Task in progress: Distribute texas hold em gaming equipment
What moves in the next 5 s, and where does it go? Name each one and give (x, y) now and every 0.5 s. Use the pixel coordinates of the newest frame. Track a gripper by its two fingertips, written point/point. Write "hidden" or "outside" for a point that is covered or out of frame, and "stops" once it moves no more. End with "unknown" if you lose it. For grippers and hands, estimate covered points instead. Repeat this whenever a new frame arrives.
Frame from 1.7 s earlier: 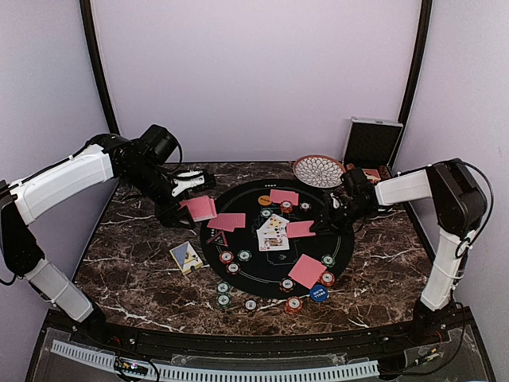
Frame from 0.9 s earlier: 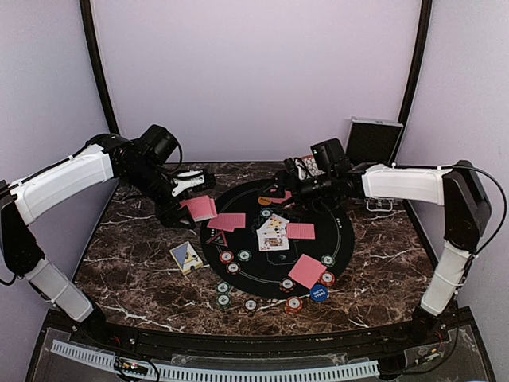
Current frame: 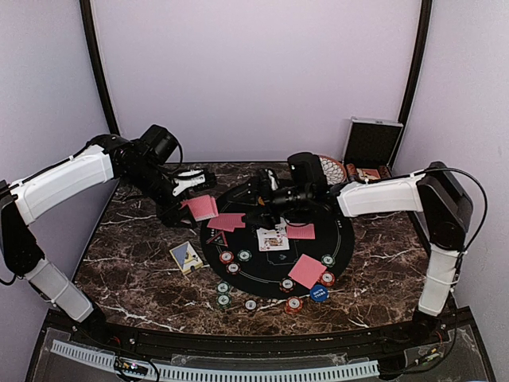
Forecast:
red-backed playing card: (197, 206) (198, 207) (199, 207) (201, 208) (202, 207) (203, 206) (203, 206) (209, 204) (227, 200) (244, 195) (275, 204)
robot's right gripper: (228, 200)/(242, 220) (207, 206)/(220, 222) (194, 209)/(207, 223) (205, 208)/(214, 220) (212, 205)/(218, 213) (217, 204)/(220, 207) (217, 203)/(220, 206) (216, 205)/(218, 209) (216, 204)/(216, 204) (247, 195)/(247, 195) (294, 206)/(294, 206)

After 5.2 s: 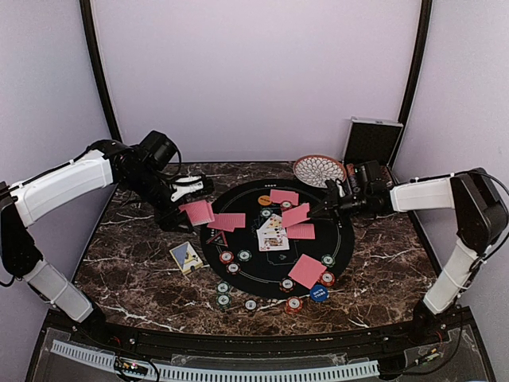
red-backed card deck: (196, 213) (185, 218) (184, 222) (178, 229) (164, 235) (152, 254) (157, 265) stops
red-backed playing card: (296, 215) (303, 236) stops
robot's left gripper: (187, 210)/(191, 230) (175, 217)/(180, 236) (174, 221)/(180, 240) (170, 230)/(176, 248) (151, 235)/(159, 251) (141, 251)/(147, 268) (150, 261)/(153, 279) (152, 259)/(156, 280) (152, 256)/(157, 281) (152, 216)/(165, 238) (140, 198)/(163, 211)
robot's right gripper: (308, 216)/(308, 216) (317, 238)/(317, 238) (317, 230)/(327, 237) (312, 207)/(334, 217) (315, 206)/(337, 217) (315, 206)/(337, 217) (315, 206)/(337, 217) (315, 207)/(337, 218) (315, 207)/(338, 218) (327, 198)/(351, 206) (378, 196)/(407, 202)

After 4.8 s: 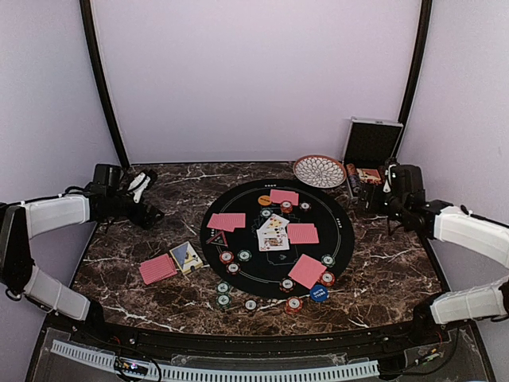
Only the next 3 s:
robot's left gripper: (143, 199)/(164, 215) (137, 200)/(162, 211) (131, 197)/(157, 205) (122, 199)/(149, 203) stops
robot's right gripper: (359, 191)/(387, 197) (391, 190)/(420, 198) (394, 199)/(422, 207) (388, 200)/(415, 205) (392, 196)/(419, 202) stops

